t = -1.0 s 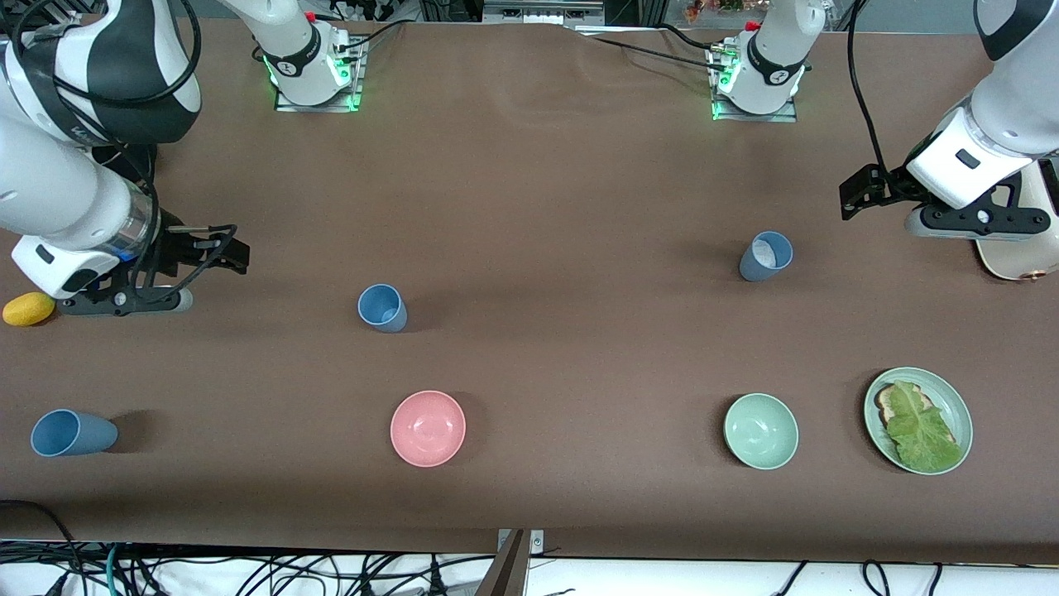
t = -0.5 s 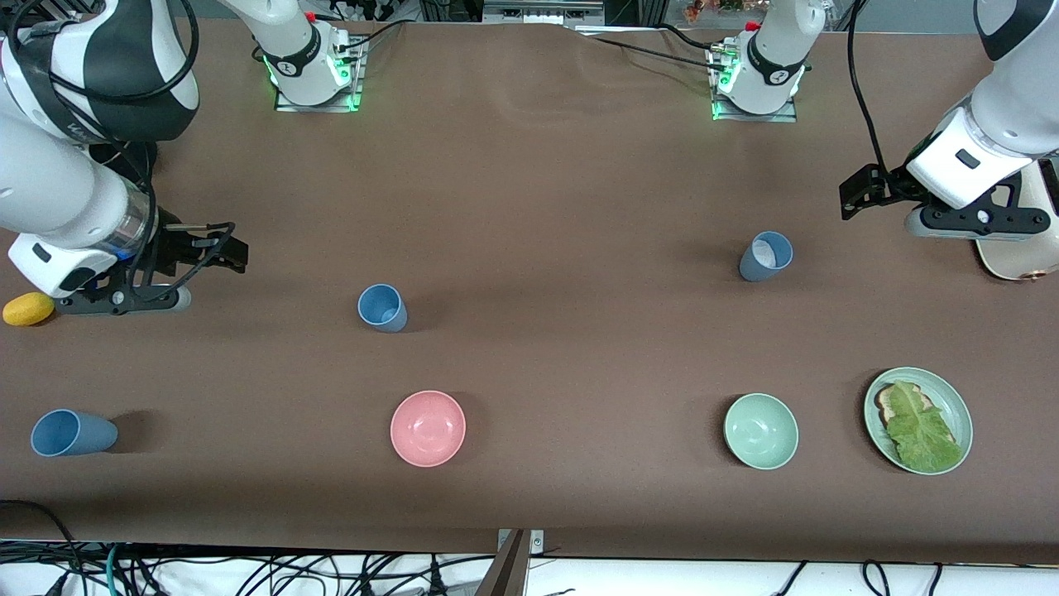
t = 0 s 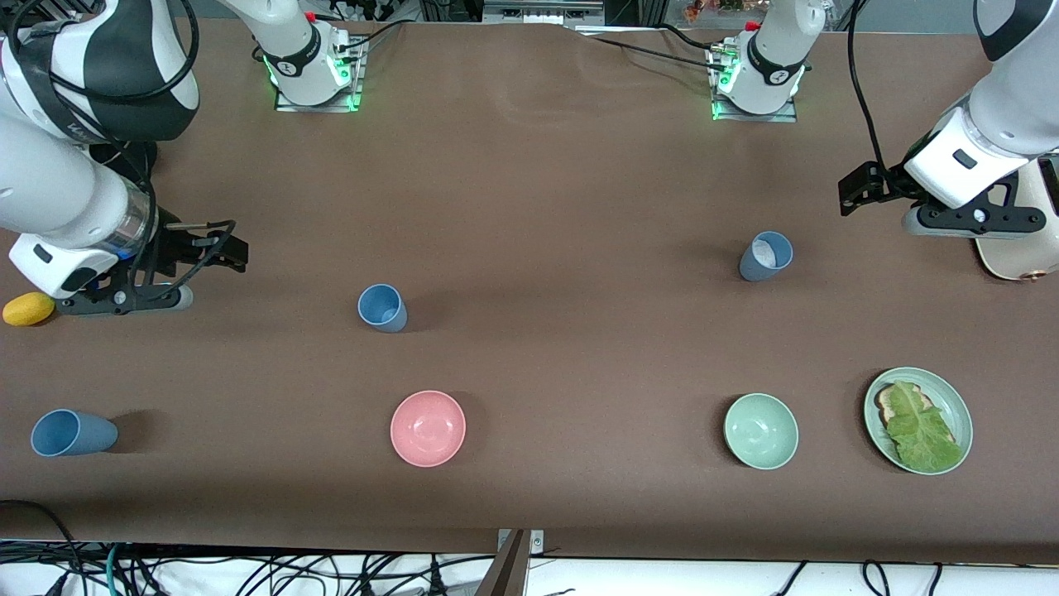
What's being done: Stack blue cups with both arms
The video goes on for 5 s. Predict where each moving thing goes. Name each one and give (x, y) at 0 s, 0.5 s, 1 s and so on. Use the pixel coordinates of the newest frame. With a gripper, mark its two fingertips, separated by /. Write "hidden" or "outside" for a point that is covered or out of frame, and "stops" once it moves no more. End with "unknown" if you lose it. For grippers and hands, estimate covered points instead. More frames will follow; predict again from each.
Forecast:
blue cup with pale interior: (764, 257) (764, 257) (764, 257) (764, 257) (764, 257) (764, 257) (761, 255) (670, 244) (592, 247) (565, 253) (566, 255)
robot's left gripper: (845, 208)/(910, 212) (842, 204)/(906, 208) (830, 194)/(892, 197) (795, 226)/(849, 230) (778, 249)/(824, 255) (773, 253)/(793, 256) (783, 256)/(783, 256) (692, 245)/(692, 245) (580, 238)/(581, 238) (575, 251)/(590, 250) (611, 230)/(661, 224)
robot's right gripper: (177, 270)/(240, 267) (177, 270)/(240, 266) (178, 270)/(241, 266) (178, 270)/(241, 266) (183, 270)/(246, 266) (252, 302)/(309, 294) (305, 322)/(357, 316) (319, 333)/(367, 328) (324, 328)/(371, 325) (329, 314)/(374, 312) (347, 310)/(384, 310)

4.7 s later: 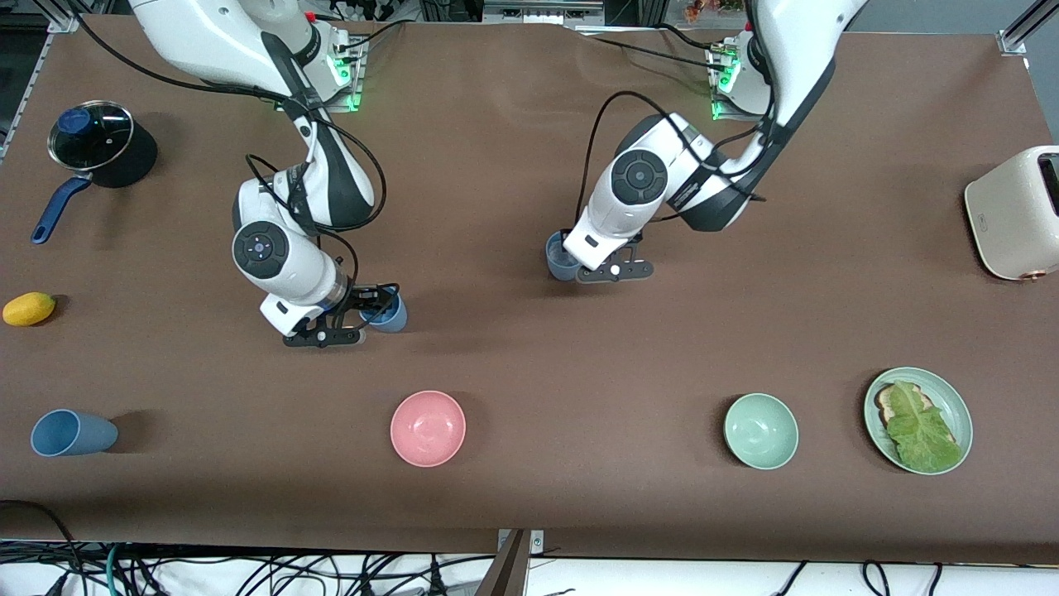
blue cup: (384, 308) (388, 311) (424, 298) (486, 271) (525, 256) (543, 250) (561, 245) stops
robot's left gripper: (576, 249)/(605, 247) (671, 221)/(728, 219) (769, 210)/(831, 221) (841, 220)/(904, 230) (843, 203)/(907, 213) (852, 206)/(916, 215) stops
robot's right gripper: (336, 311)/(381, 309) (360, 311)/(381, 311) (367, 309)/(370, 308) (423, 284)/(425, 284) (531, 234)/(534, 234) (543, 231)/(545, 232) (543, 231)/(545, 232) (524, 242)/(543, 249) (483, 253)/(532, 267) (342, 278)/(398, 284) (223, 269)/(283, 270)

